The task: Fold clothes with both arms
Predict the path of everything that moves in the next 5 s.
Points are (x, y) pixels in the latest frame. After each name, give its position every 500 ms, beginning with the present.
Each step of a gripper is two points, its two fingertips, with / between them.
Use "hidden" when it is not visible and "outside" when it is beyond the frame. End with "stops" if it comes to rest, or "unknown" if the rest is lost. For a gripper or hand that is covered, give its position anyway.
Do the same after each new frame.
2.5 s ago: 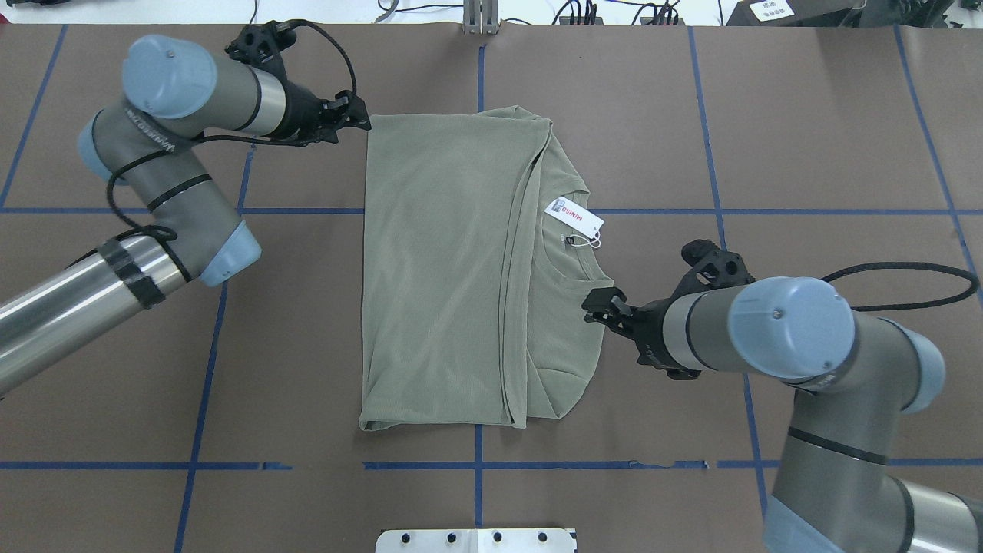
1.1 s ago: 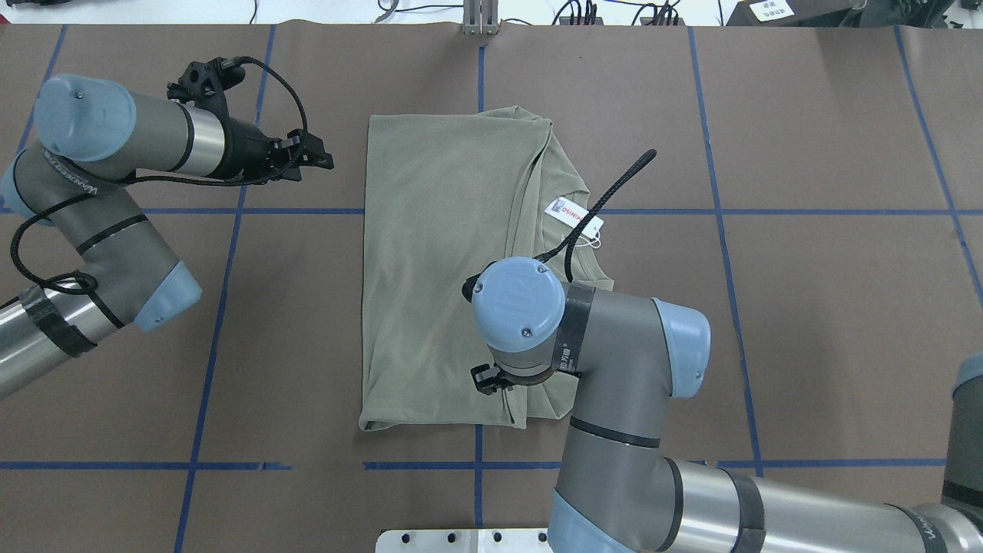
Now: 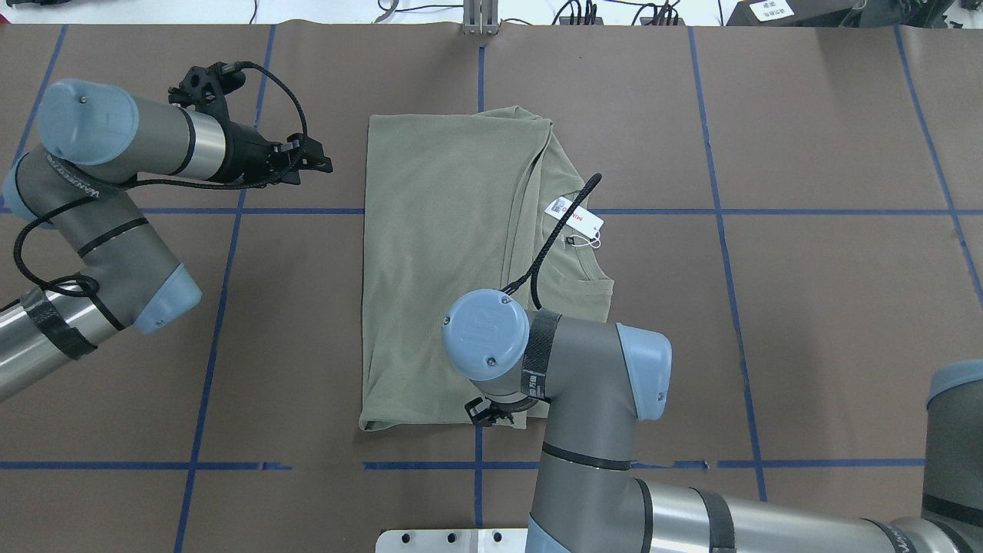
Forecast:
robot's right gripper: (509, 412)/(544, 391) (505, 417)/(538, 396) (508, 423)/(536, 404) (519, 418)/(526, 412) (532, 410)/(532, 409) (579, 405)/(579, 405) (607, 422)/(608, 421) (599, 419)/(624, 406) (560, 387)/(622, 392) (570, 359)/(622, 390) (571, 360)/(612, 392)

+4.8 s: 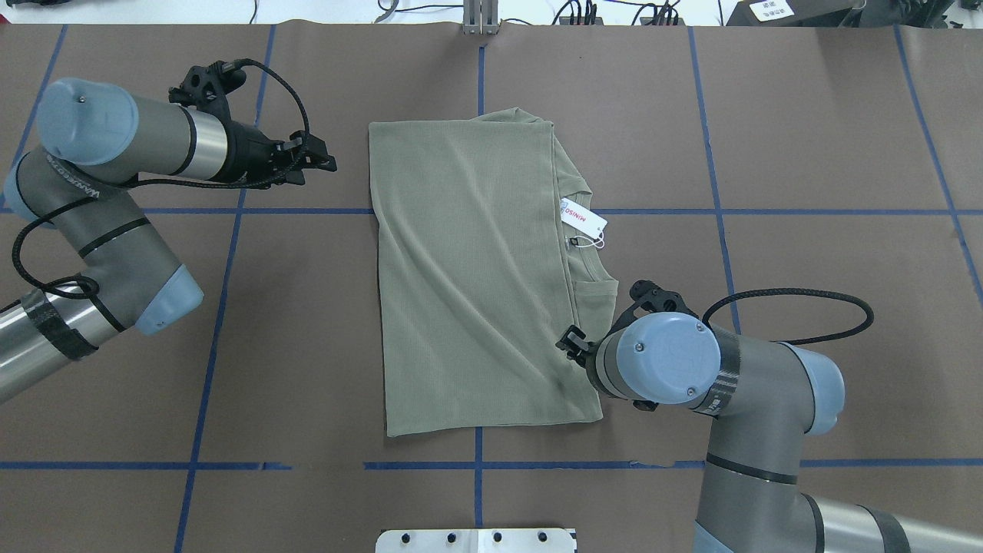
robot's left gripper: (305, 178)/(335, 165) (306, 177)/(335, 165) (306, 177)/(335, 165) (305, 178)/(334, 166) (306, 187)/(335, 171) (344, 287)/(374, 266) (365, 401)/(397, 380) (382, 436)/(413, 417) (390, 436)/(415, 421) (402, 426)/(404, 425) (386, 428)/(387, 427)
robot's right gripper: (573, 355)/(617, 388) (568, 369)/(608, 400) (570, 376)/(603, 401) (582, 389)/(585, 391) (581, 388)/(583, 390) (590, 390)/(593, 392) (591, 391)/(594, 393) (590, 391)/(593, 393) (590, 392)/(593, 393) (589, 393)/(592, 395) (587, 400)/(590, 402)

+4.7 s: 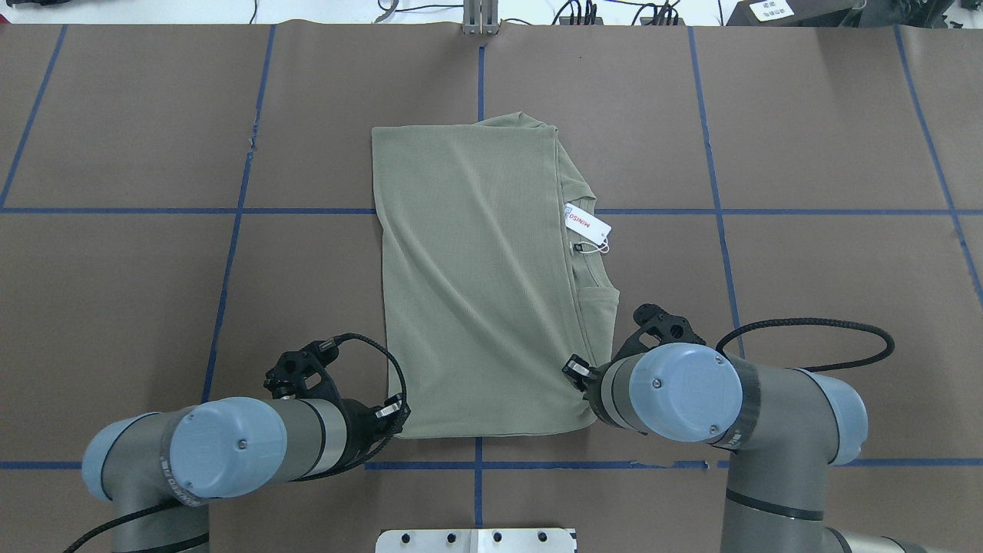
olive green shirt: (490, 280) (491, 294) (494, 317) (493, 278) (495, 247) (495, 232) stops
robot's left gripper: (396, 425)/(397, 424) (383, 432)/(384, 431) (369, 443)/(371, 442) (392, 357)/(393, 356) (386, 216)/(387, 215) (382, 163)/(383, 162) (377, 129)/(382, 126) (334, 99)/(359, 89) (275, 114)/(301, 107) (221, 133)/(246, 129) (204, 131)/(230, 127)
robot's right gripper: (590, 394)/(592, 396) (581, 414)/(584, 416) (579, 447)/(582, 449) (590, 370)/(592, 372) (584, 245)/(586, 247) (576, 180)/(578, 182) (577, 154)/(588, 162) (618, 81)/(664, 102) (636, 79)/(686, 101) (548, 163)/(573, 173) (505, 192)/(505, 192)

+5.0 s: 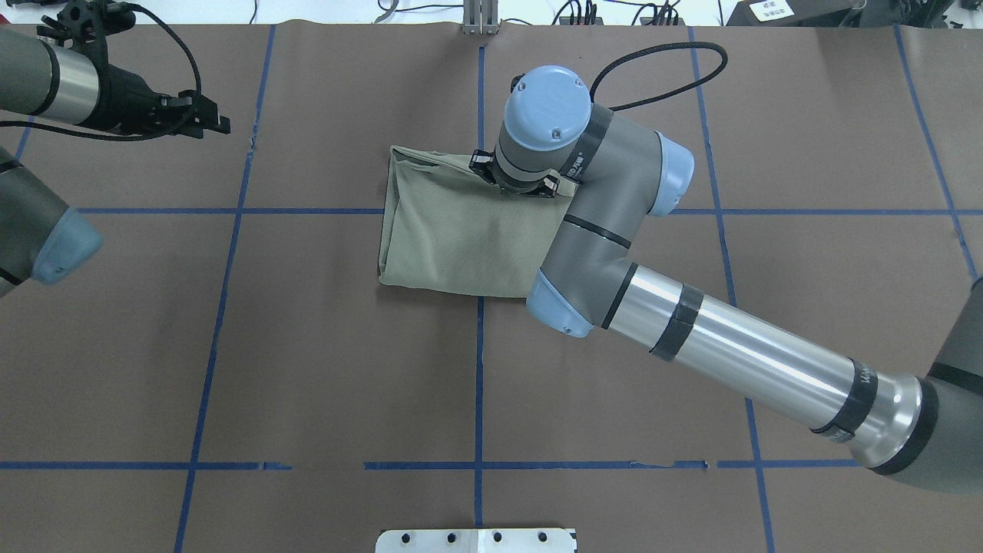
robot's left gripper: (204, 131)/(230, 127) (204, 130)/(229, 126) (202, 130)/(227, 126) (200, 129)/(225, 124) (165, 130)/(190, 128) (11, 103)/(41, 111) outside outside outside outside outside
robot's right gripper: (506, 191)/(506, 191) (495, 205)/(495, 205) (509, 165)/(509, 165) (535, 82)/(535, 82) (626, 67)/(626, 67) (809, 86)/(828, 88) (967, 114)/outside outside outside outside outside

